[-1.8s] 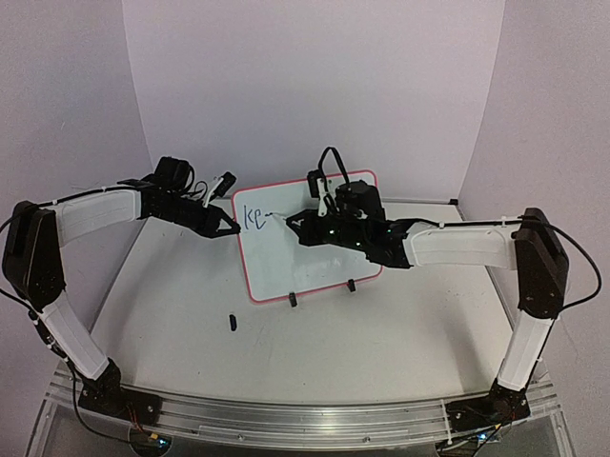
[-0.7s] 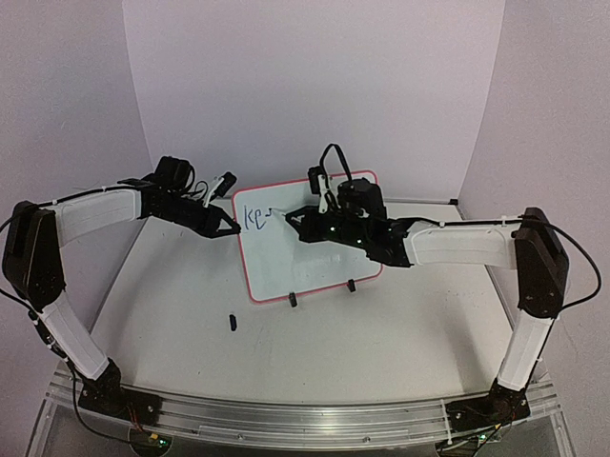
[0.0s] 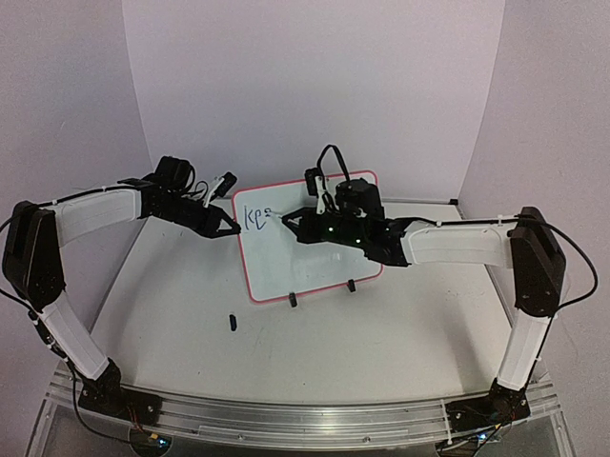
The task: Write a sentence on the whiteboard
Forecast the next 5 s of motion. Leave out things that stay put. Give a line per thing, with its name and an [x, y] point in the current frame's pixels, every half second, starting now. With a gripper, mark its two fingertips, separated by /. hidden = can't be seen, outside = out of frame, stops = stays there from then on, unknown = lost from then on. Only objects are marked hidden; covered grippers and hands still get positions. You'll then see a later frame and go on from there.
white marker pen: [282, 218] [286, 223] [290, 221] [291, 213] [292, 225] [296, 242] [293, 211] [292, 214] [296, 216] [296, 220] [294, 225]
right gripper: [281, 221]/[283, 216] [285, 225]/[287, 221] [288, 223]/[290, 219] [290, 216]/[292, 211] [291, 228]/[293, 223] [295, 245]/[296, 240] [292, 214]/[294, 209] [291, 216]/[293, 212] [294, 219]/[296, 215] [294, 223]/[296, 218] [292, 228]/[294, 223]

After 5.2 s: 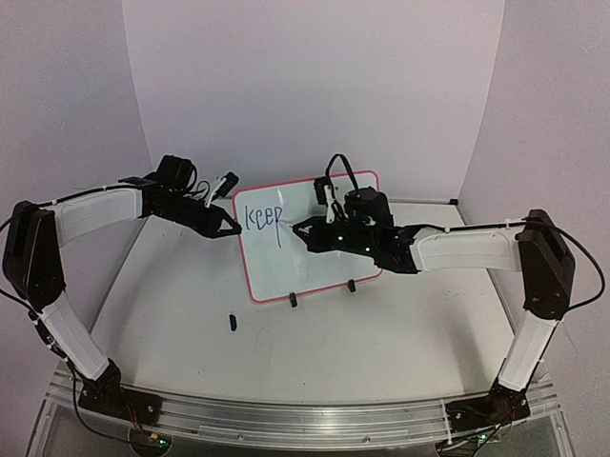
white marker pen: [294, 227] [294, 227] [303, 210] [308, 208] [313, 207] [313, 211] [314, 221] [315, 222] [316, 216] stops
right gripper: [292, 229]/[294, 225] [292, 229]/[294, 225] [302, 212]/[304, 207] [307, 210]/[309, 206] [312, 209]/[314, 204] [312, 213]/[314, 209] [313, 224]/[315, 219] [314, 225]/[316, 220] [315, 219]/[317, 214] stops

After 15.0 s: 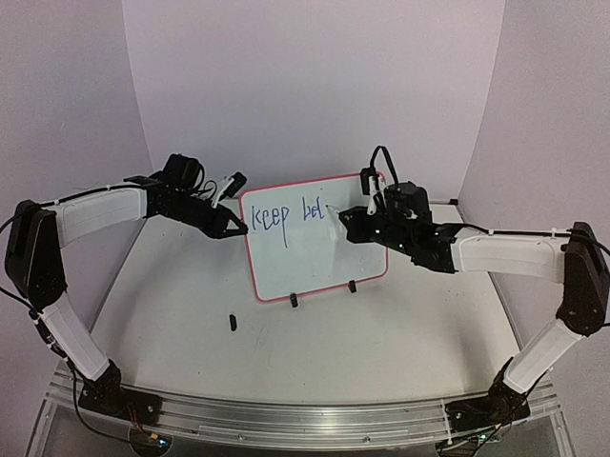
white marker pen: [339, 213] [342, 228] [339, 215] [339, 209] [339, 209] [344, 208] [349, 208] [352, 212] [349, 219] stops
right gripper: [338, 216]/[340, 211] [341, 231]/[343, 226] [338, 218]/[340, 214] [338, 212]/[340, 207] [338, 212]/[339, 207] [343, 211]/[344, 206] [348, 211]/[350, 206] [351, 215]/[353, 210] [348, 222]/[350, 217] stops

